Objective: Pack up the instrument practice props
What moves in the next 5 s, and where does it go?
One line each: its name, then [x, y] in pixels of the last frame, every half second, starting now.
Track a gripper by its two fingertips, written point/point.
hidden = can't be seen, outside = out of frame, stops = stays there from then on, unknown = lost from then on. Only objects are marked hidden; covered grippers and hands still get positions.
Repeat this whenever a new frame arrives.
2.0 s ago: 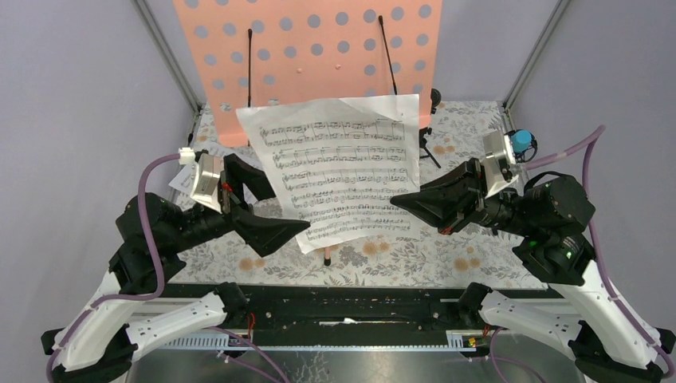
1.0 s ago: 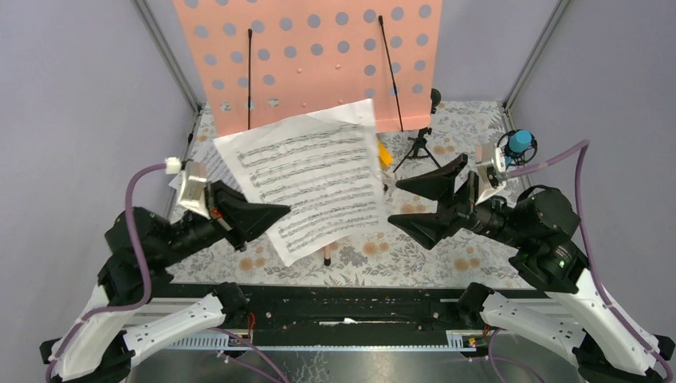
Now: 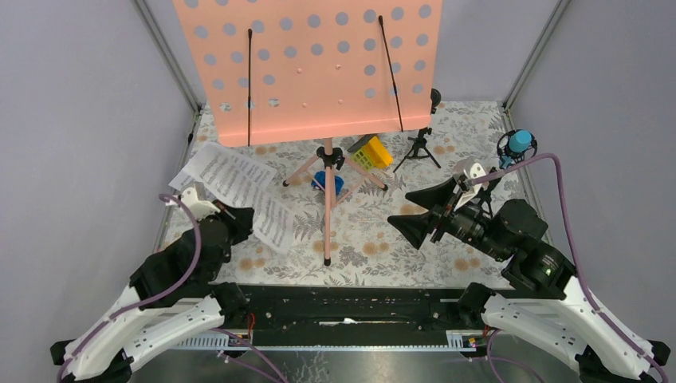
white sheet music page: [248, 194] [235, 178] [219, 175] [227, 178] [232, 175] [227, 176] stops
robot's left gripper: [252, 208]/[252, 208] [248, 183]/[248, 183] [211, 169]/[211, 169] [217, 136]/[217, 136] [225, 184]/[225, 184] [209, 185]/[209, 185] [209, 187]/[209, 187] [212, 184]/[212, 184] [211, 182]/[214, 173] [184, 180]/[196, 156] [202, 177]/[218, 157]
robot's right gripper: [387, 216]/[404, 194] [393, 224]/[409, 203] [398, 229]/[413, 208] [395, 229]/[413, 210] [388, 228]/[407, 209] [386, 228]/[404, 210] [385, 228]/[404, 210] [386, 228]/[404, 210] [387, 229]/[405, 210] [397, 232]/[417, 214] [402, 233]/[425, 217]

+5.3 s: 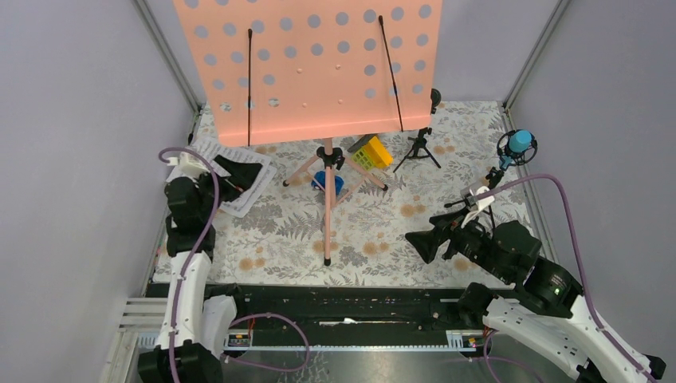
robot's left gripper: [245, 175]/[260, 164] [278, 177]/[291, 195] [298, 172]/[311, 200] [306, 155]/[324, 182] [304, 151]/[325, 170] [300, 163]/[322, 176] [299, 163]/[322, 174] [299, 165]/[322, 174] [299, 167]/[322, 175] [298, 164]/[322, 173] [301, 149]/[323, 171]
robot's right gripper: [406, 233]/[428, 218] [402, 237]/[424, 223] [402, 238]/[424, 224] [405, 234]/[428, 222] [453, 171]/[476, 183] [470, 158]/[489, 180] [485, 159]/[502, 181] [488, 158]/[505, 180] [491, 157]/[507, 179] [498, 165]/[511, 184] [457, 204]/[477, 215]

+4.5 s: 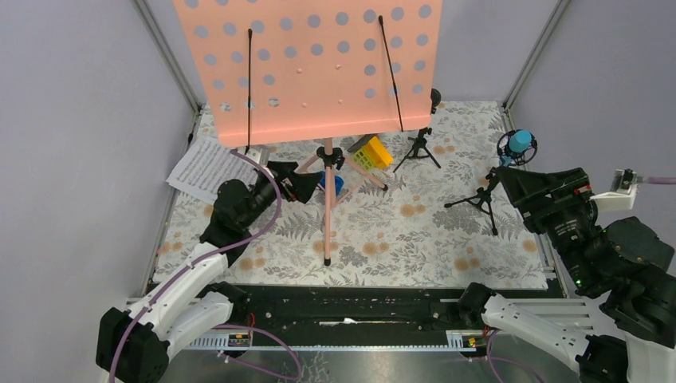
robot's left gripper: [298, 163]/[322, 173] [302, 149]/[324, 171] [312, 142]/[331, 164] [318, 136]/[337, 156] [323, 127]/[339, 143] [329, 131]/[340, 142] [335, 134]/[343, 143] [337, 132]/[343, 140] [338, 135]/[342, 139] stops
robot's right gripper: [497, 166]/[510, 185] [456, 205]/[476, 216] [452, 209]/[471, 219] [450, 211]/[469, 222] [448, 212]/[466, 223] [448, 213]/[466, 224] [449, 213]/[466, 225] [447, 214]/[465, 226] [434, 215]/[456, 225] [387, 213]/[410, 209] [354, 193]/[362, 189]

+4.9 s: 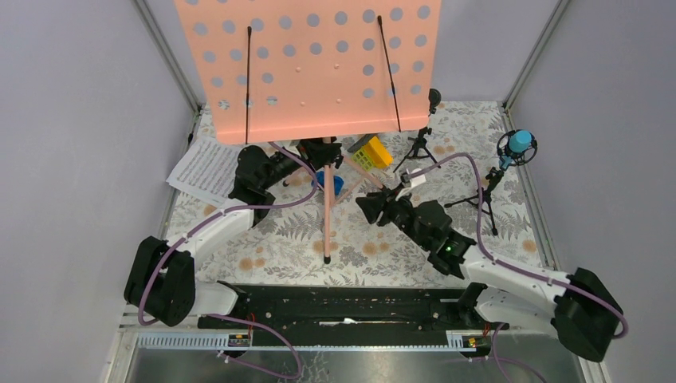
robot's right gripper: [357, 198]/[367, 193] [337, 166]/[348, 166] [337, 158]/[339, 158] [338, 158]/[339, 159] [332, 159]/[334, 158] [335, 163]/[337, 159] [365, 180]/[384, 164] [351, 173]/[363, 180] [350, 161]/[349, 173] [343, 152]/[339, 163] [337, 154]/[336, 156]

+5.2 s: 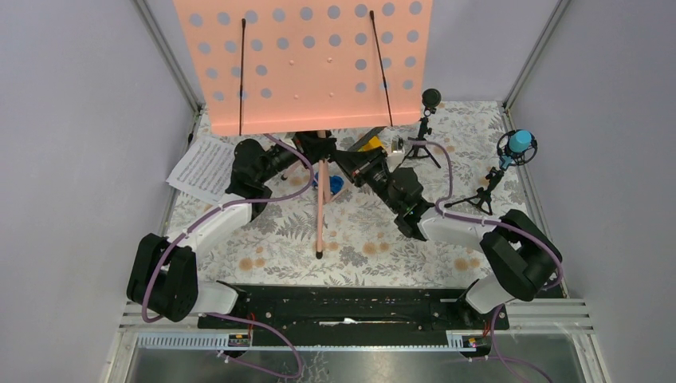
pink perforated music stand: [308, 87] [313, 90] [317, 92] stops
robot's right gripper: [332, 153]/[332, 154] [331, 158]/[333, 157] [331, 165]/[333, 163] [339, 190]/[346, 178] [343, 203]/[369, 189] [350, 175]/[366, 180] [347, 161]/[350, 172] [339, 160]/[339, 166] [336, 161]/[336, 163] [333, 164]/[336, 163] [329, 165]/[331, 162]

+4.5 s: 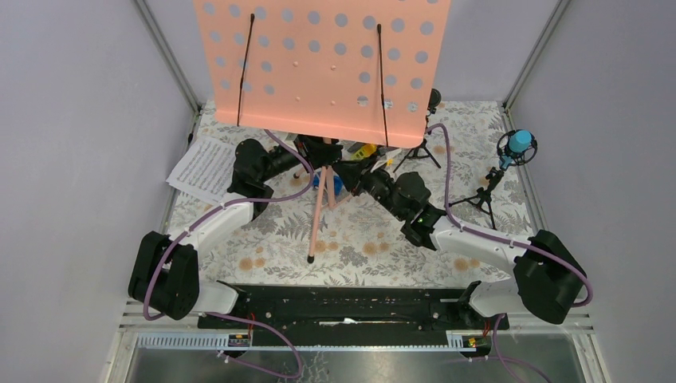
robot's right gripper: [333, 165]/[336, 163] [330, 166]/[331, 162] [331, 172]/[332, 165] [352, 190]/[368, 177] [360, 175]/[369, 179] [341, 165]/[342, 172] [331, 161]/[331, 163] [330, 160]/[331, 161] [329, 163]/[332, 161] [334, 162]/[337, 159] [350, 175]/[358, 165]

